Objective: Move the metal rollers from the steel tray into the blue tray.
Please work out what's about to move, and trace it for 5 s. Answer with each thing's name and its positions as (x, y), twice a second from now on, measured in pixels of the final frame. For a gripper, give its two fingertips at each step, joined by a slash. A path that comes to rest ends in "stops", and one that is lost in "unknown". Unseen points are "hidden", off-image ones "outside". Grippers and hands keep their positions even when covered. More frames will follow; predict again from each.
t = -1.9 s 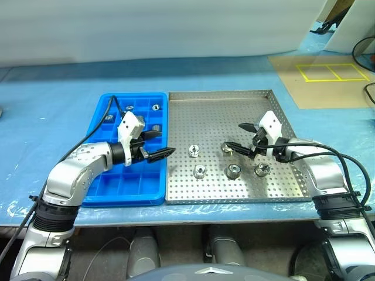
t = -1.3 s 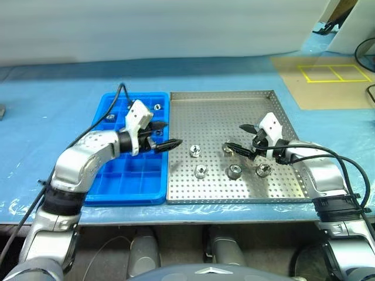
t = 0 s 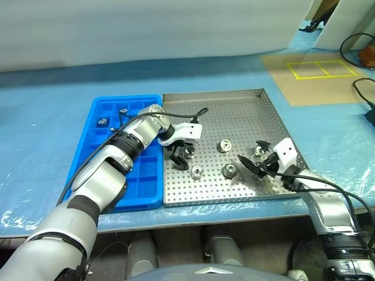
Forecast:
metal roller: (190, 152) (190, 153) (189, 153) (188, 154) (187, 157) (184, 161) (181, 154) (166, 129) (137, 138) (109, 146) (109, 141)
metal roller: (197, 172) (197, 173) (198, 174) (197, 174) (197, 176) (198, 177) (197, 176) (197, 176) (204, 177) (212, 179) (211, 177)
metal roller: (230, 171) (230, 171) (230, 171) (228, 171) (229, 173) (229, 172) (227, 171) (227, 172) (235, 175) (243, 179) (243, 178)
metal roller: (224, 146) (224, 146) (224, 146) (223, 146) (223, 147) (223, 147) (221, 146) (220, 146) hidden hidden (237, 152)
metal roller: (260, 151) (260, 150) (259, 150) (258, 150) (257, 150) (257, 150) (256, 149) (256, 149) (268, 153) (279, 157) (279, 157)
left gripper: (188, 169)/(193, 152) (190, 172)/(194, 153) (191, 168)/(194, 153) (191, 167)/(193, 153) (191, 169)/(193, 156) (188, 172)/(190, 158) (185, 161)/(186, 149) (173, 134)/(169, 123) (145, 140)/(138, 132) (118, 146)/(106, 141) (117, 140)/(105, 135)
right gripper: (237, 155)/(256, 141) (229, 122)/(251, 106) (229, 126)/(251, 110) (229, 129)/(251, 114) (227, 131)/(248, 116) (226, 131)/(246, 116) (224, 132)/(244, 116) (213, 130)/(230, 113) (186, 138)/(197, 117) (159, 146)/(165, 121) (162, 145)/(168, 121)

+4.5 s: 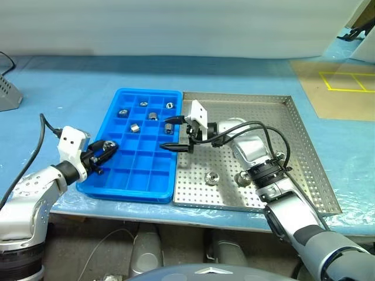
metal roller: (109, 146) (109, 141) (110, 140) (112, 142) hidden (88, 155) (89, 156) (90, 157) (91, 156) hidden hidden
metal roller: (212, 179) (211, 177) (211, 177) (210, 177) (203, 175) (195, 174) (195, 175) (196, 172) (196, 167) (180, 148) (158, 151)
metal roller: (243, 179) (243, 178) (243, 177) (242, 177) (235, 173) (225, 169) (225, 170) (227, 171) (226, 170) (224, 170) (231, 173)
metal roller: hidden (237, 152) (237, 152) (236, 151) (230, 148) (220, 145) (219, 145) (220, 146) (220, 146) (217, 145) (225, 147)
metal roller: hidden hidden hidden hidden (262, 171) (254, 165) (253, 165) (255, 167) (254, 166) (252, 166) hidden
metal roller: (279, 157) (279, 157) (279, 156) hidden (264, 151) (255, 146) (254, 146) (255, 148) (254, 146) (253, 146) hidden
left gripper: (118, 146)/(106, 141) (117, 140)/(105, 135) (122, 138)/(108, 133) (141, 141)/(126, 133) (192, 161)/(187, 144) (198, 174)/(199, 156) (196, 183)/(200, 165) (199, 181)/(201, 167) (199, 175)/(199, 161) (186, 156)/(183, 143) (165, 157)/(158, 146)
right gripper: (159, 146)/(165, 121) (162, 145)/(168, 121) (166, 145)/(173, 122) (179, 144)/(188, 122) (222, 141)/(237, 122) (236, 159)/(256, 143) (244, 167)/(263, 153) (248, 168)/(267, 153) (240, 168)/(259, 154) (232, 155)/(248, 137) (207, 153)/(218, 132)

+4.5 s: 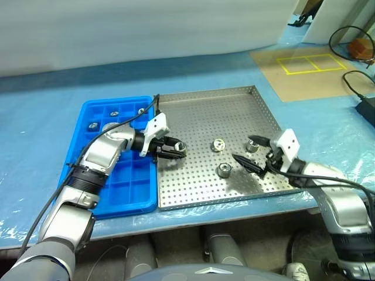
metal roller: hidden hidden hidden (110, 142) (109, 143) (109, 143) (109, 143) (109, 143) hidden hidden (88, 155)
metal roller: (180, 148) (158, 151) (135, 154) (122, 154) (119, 154) (113, 154) (114, 154) (124, 159) (126, 159) (119, 164) (106, 170)
metal roller: (224, 170) (231, 173) (238, 175) (242, 176) (241, 176) (241, 176) (241, 176) (241, 176) (243, 176) (235, 173) (223, 168)
metal roller: (217, 145) (225, 147) (232, 150) (236, 151) (235, 150) (236, 150) (236, 150) (236, 150) hidden (231, 148) (218, 143)
metal roller: (252, 166) hidden hidden hidden hidden hidden hidden hidden hidden (264, 172) (250, 163)
metal roller: (253, 146) hidden hidden hidden hidden hidden hidden hidden hidden (266, 152) (252, 144)
left gripper: (186, 156)/(183, 143) (165, 157)/(158, 146) (144, 158)/(133, 150) (131, 157)/(118, 151) (129, 156)/(116, 151) (124, 156)/(111, 151) (125, 155)/(112, 151) (129, 156)/(114, 151) (147, 142)/(132, 130) (200, 146)/(192, 131) (229, 169)/(224, 153)
right gripper: (232, 155)/(248, 137) (207, 153)/(218, 132) (182, 152)/(188, 128) (167, 152)/(171, 126) (170, 153)/(174, 129) (171, 154)/(175, 130) (172, 154)/(177, 130) (173, 155)/(178, 131) (179, 150)/(186, 128) (229, 139)/(246, 121) (246, 155)/(268, 140)

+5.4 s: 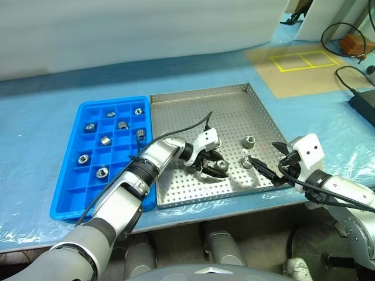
metal roller: (84, 159) (86, 159) hidden hidden hidden (115, 142) (125, 138) (125, 138) (126, 137) hidden hidden
metal roller: (103, 173) (104, 173) hidden hidden (106, 172) (129, 158) (138, 154) (138, 154) (138, 154) (131, 158) (122, 163)
metal roller: (221, 167) (223, 167) (210, 157) (196, 147) (173, 132) (121, 155) (97, 167) (101, 170) (110, 170) hidden hidden
metal roller: (216, 142) (217, 143) (217, 143) (216, 142) (219, 145) (240, 153) hidden hidden hidden hidden hidden
metal roller: (249, 142) (250, 143) (250, 143) (251, 143) hidden hidden (292, 166) (293, 166) hidden hidden hidden
left gripper: (228, 176)/(224, 159) (229, 174)/(225, 161) (216, 163)/(212, 151) (203, 152)/(199, 141) (181, 137)/(177, 126) (131, 157)/(120, 149) (108, 167)/(94, 162) (112, 170)/(97, 166) (128, 152)/(110, 143) (150, 150)/(135, 139) (174, 153)/(164, 140)
right gripper: (248, 158)/(271, 143) (249, 159)/(272, 145) (235, 152)/(255, 135) (222, 144)/(239, 125) (199, 135)/(212, 113) (161, 152)/(162, 125) (148, 162)/(145, 133) (156, 161)/(154, 134) (167, 152)/(167, 127) (185, 150)/(191, 128) (205, 150)/(217, 131)

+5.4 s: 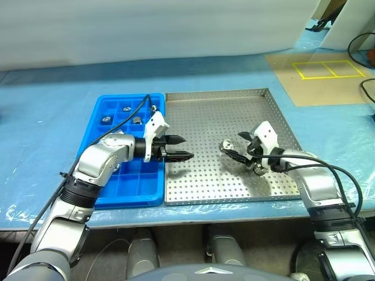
metal roller: hidden hidden hidden hidden hidden (115, 142) hidden hidden (96, 151) (98, 150) (100, 150)
metal roller: (115, 167) (115, 166) hidden (115, 166) (117, 164) (125, 160) (128, 158) hidden hidden hidden hidden
metal roller: hidden hidden hidden hidden (93, 184) (100, 178) (102, 176) hidden hidden hidden hidden
metal roller: (227, 146) (228, 146) (230, 146) (227, 140) (189, 131) (170, 137) (166, 143) hidden hidden hidden hidden
metal roller: (261, 169) (262, 169) (263, 170) (263, 170) hidden (278, 175) hidden hidden (259, 168) (262, 169) (260, 167)
metal roller: hidden hidden hidden hidden hidden (280, 157) hidden hidden (262, 148) stops
left gripper: (194, 155)/(186, 140) (192, 156)/(184, 141) (193, 157)/(183, 142) (186, 150)/(176, 136) (152, 139)/(141, 125) (143, 146)/(129, 132) (154, 146)/(140, 132) (182, 150)/(171, 136) (203, 153)/(194, 138) (199, 156)/(190, 141) (190, 155)/(182, 140)
right gripper: (221, 149)/(237, 133) (217, 150)/(231, 134) (219, 147)/(227, 137) (216, 140)/(223, 132) (180, 133)/(184, 122) (162, 141)/(164, 129) (176, 136)/(181, 118) (219, 152)/(230, 136) (254, 170)/(268, 158) (258, 172)/(269, 162) (257, 172)/(266, 162)

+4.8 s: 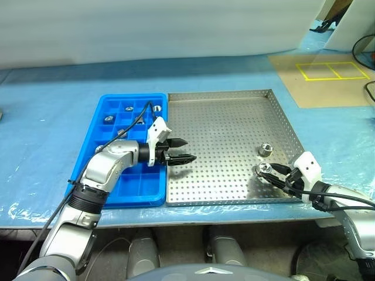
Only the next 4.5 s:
metal roller: (100, 150) hidden hidden (114, 141) (119, 140) (120, 139) (121, 139) (121, 139) hidden hidden
metal roller: hidden (113, 167) (120, 162) (128, 157) (131, 156) (133, 156) (134, 155) (128, 158) (116, 165) (116, 165)
metal roller: hidden hidden (96, 183) (103, 175) (106, 173) (107, 172) (108, 172) hidden hidden hidden
metal roller: hidden hidden (160, 145) (166, 142) (170, 142) (171, 142) (172, 142) (172, 142) hidden hidden
metal roller: (264, 170) (254, 162) (186, 140) (159, 154) (160, 163) (163, 170) (166, 178) (161, 179) (151, 183) (151, 183)
metal roller: (265, 150) (262, 148) hidden (279, 156) (283, 158) (284, 159) (285, 160) (277, 157) (264, 149) (265, 148)
left gripper: (196, 157)/(188, 143) (180, 150)/(172, 136) (151, 151)/(141, 135) (136, 172)/(122, 157) (137, 168)/(123, 153) (139, 163)/(126, 149) (142, 159)/(128, 145) (170, 150)/(158, 136) (193, 147)/(184, 133) (191, 148)/(182, 134)
right gripper: (260, 173)/(270, 164) (253, 170)/(262, 159) (183, 147)/(187, 133) (158, 161)/(159, 147) (159, 167)/(160, 152) (161, 172)/(161, 156) (163, 177)/(162, 160) (215, 147)/(220, 133) (257, 148)/(268, 138) (254, 150)/(266, 141)

